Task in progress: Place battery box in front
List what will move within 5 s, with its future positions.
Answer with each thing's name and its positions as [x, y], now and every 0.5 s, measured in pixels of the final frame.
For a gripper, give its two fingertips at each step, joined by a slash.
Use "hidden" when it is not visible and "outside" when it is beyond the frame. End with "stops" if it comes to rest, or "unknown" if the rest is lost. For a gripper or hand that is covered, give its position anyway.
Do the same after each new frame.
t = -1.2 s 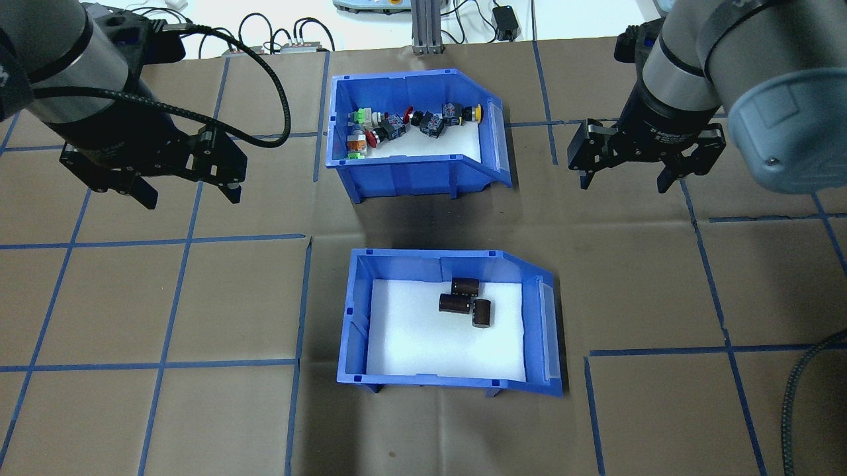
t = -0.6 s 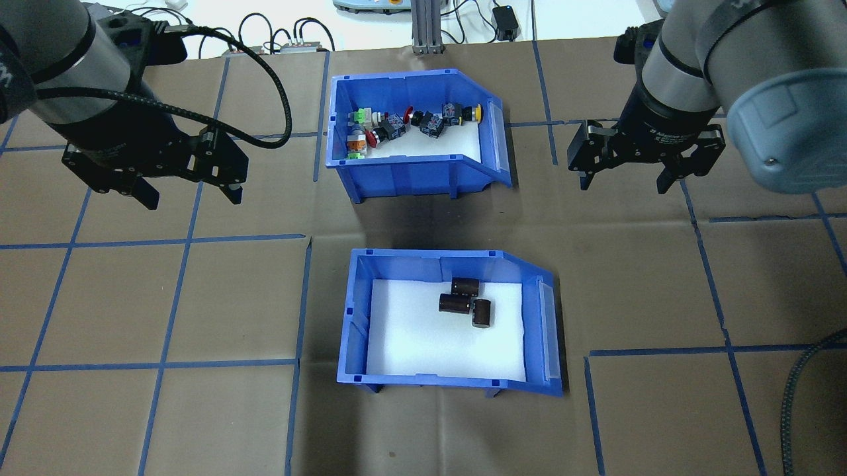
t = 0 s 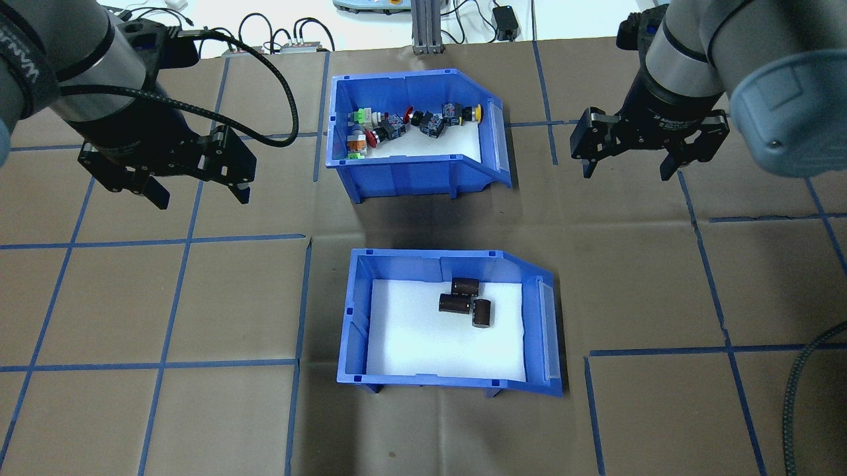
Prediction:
blue bin with batteries: [447, 321] [447, 321] [447, 321] [447, 321] [447, 321] [447, 321] [449, 317] [452, 310] [446, 296] [411, 283] [371, 248]
blue bin with colored buttons: [417, 135] [417, 135] [417, 135] [417, 135] [417, 135] [417, 135] [417, 135] [417, 135] [422, 126] [455, 80] [566, 41]
dark cylindrical battery: [464, 286] [464, 286] [464, 286] [464, 286] [464, 286] [464, 286] [466, 283] [469, 278] [465, 264] [433, 254] [391, 244]
dark cylindrical battery: [454, 303] [454, 303] [454, 303] [454, 303] [454, 303] [454, 303] [455, 300] [457, 294] [452, 280] [418, 276] [375, 275]
dark cylindrical battery: [482, 312] [482, 312] [482, 312] [482, 312] [482, 312] [482, 312] [483, 309] [485, 304] [480, 289] [451, 280] [426, 248]
left gripper: [163, 206]/[245, 201] [187, 246]/[265, 233] [260, 316]/[322, 277] [357, 391]/[389, 327] [393, 422]/[409, 354] [408, 412]/[418, 345] [420, 394]/[429, 348] [431, 376]/[440, 354] [423, 364]/[429, 348] [384, 354]/[391, 338] [341, 315]/[347, 299]
right gripper: [586, 176]/[664, 178] [570, 134]/[643, 125] [508, 128]/[554, 94] [454, 155]/[456, 102] [415, 165]/[408, 111] [395, 181]/[388, 127] [390, 189]/[384, 141] [390, 191]/[385, 153] [396, 167]/[393, 146] [437, 118]/[433, 96] [567, 67]/[562, 45]

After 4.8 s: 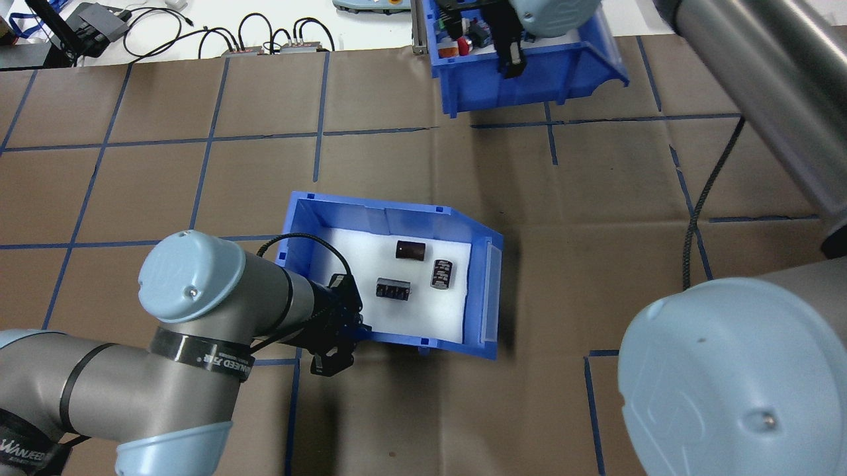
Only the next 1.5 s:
blue bin with batteries: [389, 274] [341, 204] [371, 158] [409, 140]
blue bin with colored buttons: [519, 41] [646, 42] [712, 101] [720, 156]
dark cylindrical battery: [410, 250] [359, 233] [386, 187] [424, 166]
dark cylindrical battery: [393, 288] [345, 251] hidden hidden
dark cylindrical battery: [442, 274] [398, 204] hidden hidden
left gripper: [361, 342]/[368, 328] [306, 267]/[311, 250] [340, 206]/[342, 190] [387, 181]/[386, 166]
right gripper: [512, 71]/[508, 48] [660, 61]/[655, 40] [748, 122]/[743, 103] [761, 183]/[756, 164]

